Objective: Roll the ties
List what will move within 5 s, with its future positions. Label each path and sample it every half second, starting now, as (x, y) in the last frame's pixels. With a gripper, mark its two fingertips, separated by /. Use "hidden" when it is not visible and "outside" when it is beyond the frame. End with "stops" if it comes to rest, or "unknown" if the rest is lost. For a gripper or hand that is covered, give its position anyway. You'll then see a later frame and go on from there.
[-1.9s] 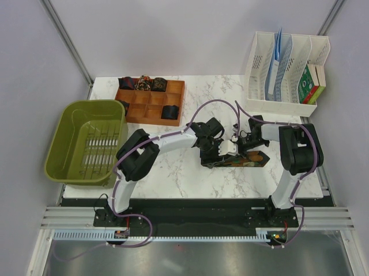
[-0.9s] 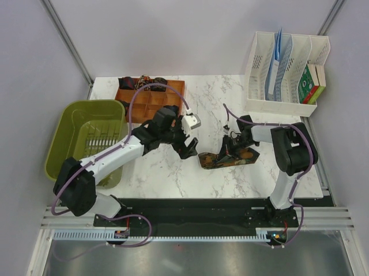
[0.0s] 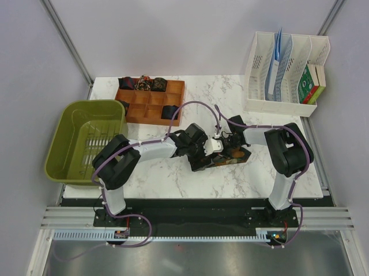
robot's left gripper: (200, 152)/(204, 168) (202, 157)/(204, 165) (202, 154)/(204, 166) (194, 152)/(197, 168) (200, 152)/(201, 162) (208, 153)/(209, 160) (210, 156)/(211, 162) (214, 157)/(215, 164) (217, 159)/(217, 165) (217, 159)/(217, 165) (210, 162)/(209, 168)
robot's right gripper: (208, 162)/(208, 162) (208, 162)/(208, 162) (210, 162)/(210, 162) (209, 162)/(209, 162) (208, 162)/(208, 162) (206, 162)/(206, 162) (207, 162)/(208, 163) (214, 161)/(217, 162) (223, 157)/(226, 159) (219, 155)/(223, 158) (216, 156)/(219, 159)

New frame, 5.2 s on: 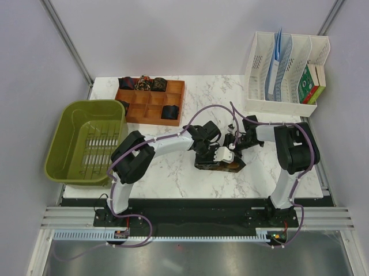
orange and green patterned tie: (220, 164) (219, 164) (218, 163) (218, 162) (217, 162) (215, 162) (210, 161) stops
robot's left gripper: (208, 163)/(206, 169) (206, 162)/(205, 168) (206, 162)/(206, 168) (206, 162)/(206, 168) (205, 162)/(205, 167) (203, 159)/(204, 170) (205, 153)/(206, 168) (204, 158)/(204, 163) (204, 158)/(205, 163) (204, 157)/(205, 164) (190, 153)/(193, 168)
robot's right gripper: (216, 159)/(220, 161) (215, 159)/(219, 162) (212, 153)/(215, 156) (209, 160)/(213, 163) (209, 162)/(209, 162) (209, 162)/(209, 162) (210, 162)/(210, 162) (210, 162)/(210, 162) (208, 156)/(211, 160) (206, 160)/(206, 160) (207, 161)/(207, 161)

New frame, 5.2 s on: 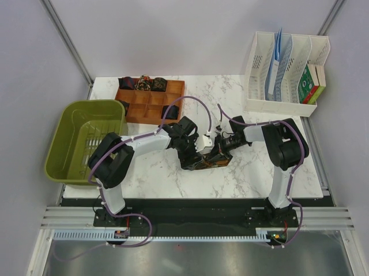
orange and green patterned tie: (209, 160) (212, 160) (214, 160) (216, 160) (217, 160) (215, 158) (214, 156) (213, 157) (214, 158) stops
robot's left gripper: (190, 153)/(193, 169) (199, 152)/(201, 163) (207, 159)/(208, 166) (208, 160)/(209, 167) (210, 160)/(211, 167) (208, 156)/(210, 163) (203, 154)/(207, 164) (202, 152)/(207, 164) (200, 151)/(208, 162) (205, 159)/(210, 163) (203, 158)/(207, 163)
robot's right gripper: (207, 161)/(207, 161) (207, 162)/(207, 162) (207, 162)/(207, 162) (215, 152)/(221, 157) (213, 157)/(218, 161) (213, 155)/(213, 155) (211, 154)/(211, 154) (212, 153)/(212, 153) (213, 157)/(213, 157) stops

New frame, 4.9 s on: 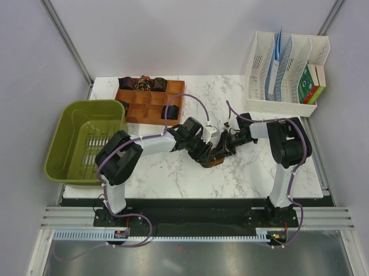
robot's left gripper: (204, 159)/(208, 163) (202, 158)/(204, 163) (201, 158)/(203, 164) (203, 158)/(204, 163) (203, 158)/(205, 163) (203, 158)/(205, 163) (203, 158)/(205, 163) (205, 155)/(207, 162) (207, 150)/(211, 161) (210, 156)/(212, 161) (211, 156)/(212, 161)
robot's right gripper: (212, 156)/(213, 157) (210, 155)/(212, 157) (211, 156)/(211, 156) (210, 154)/(211, 155) (213, 146)/(220, 151) (214, 155)/(217, 157) (215, 157)/(215, 157) (217, 158)/(217, 158) (218, 158)/(218, 158) (219, 158)/(219, 158) (222, 146)/(233, 152)

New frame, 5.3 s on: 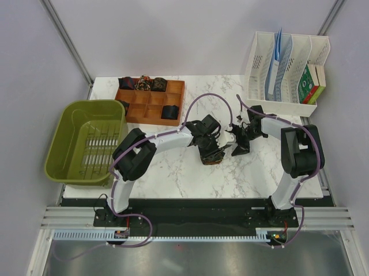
orange and green patterned tie: (212, 157) (212, 157) (211, 157) (210, 158) (210, 158) (210, 158) (211, 155) (204, 136) (175, 111) (161, 106) (155, 108)
robot's left gripper: (211, 156)/(213, 161) (211, 156)/(213, 161) (210, 156)/(212, 161) (209, 156)/(211, 161) (209, 156)/(211, 161) (209, 155)/(211, 160) (202, 149)/(209, 162) (188, 132)/(198, 145) (149, 110)/(165, 117) (129, 106)/(147, 108) (129, 107)/(147, 110)
robot's right gripper: (221, 149)/(231, 155) (217, 152)/(223, 155) (214, 151)/(219, 155) (213, 151)/(218, 155) (216, 154)/(216, 154) (217, 152)/(217, 152) (218, 149)/(218, 149) (215, 133)/(215, 133) (182, 102)/(182, 102) (163, 107)/(163, 107) (162, 105)/(162, 105)

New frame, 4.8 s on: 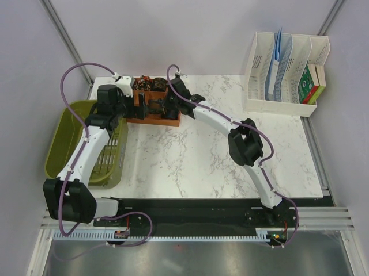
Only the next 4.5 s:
robot's left gripper: (129, 106)/(147, 108) (129, 108)/(147, 111) (133, 111)/(145, 113) (143, 98)/(147, 99) (149, 103)/(152, 103) (150, 105)/(153, 106) (148, 100)/(152, 101) (151, 107)/(153, 107) (151, 105)/(153, 106) (146, 91)/(154, 93)
robot's right gripper: (163, 103)/(163, 103) (160, 106)/(160, 106) (159, 108)/(159, 108) (159, 108)/(159, 108) (159, 108)/(159, 108) (159, 109)/(159, 109) (159, 108)/(159, 108) (158, 108)/(160, 109) (154, 105)/(163, 109) (155, 91)/(170, 97)

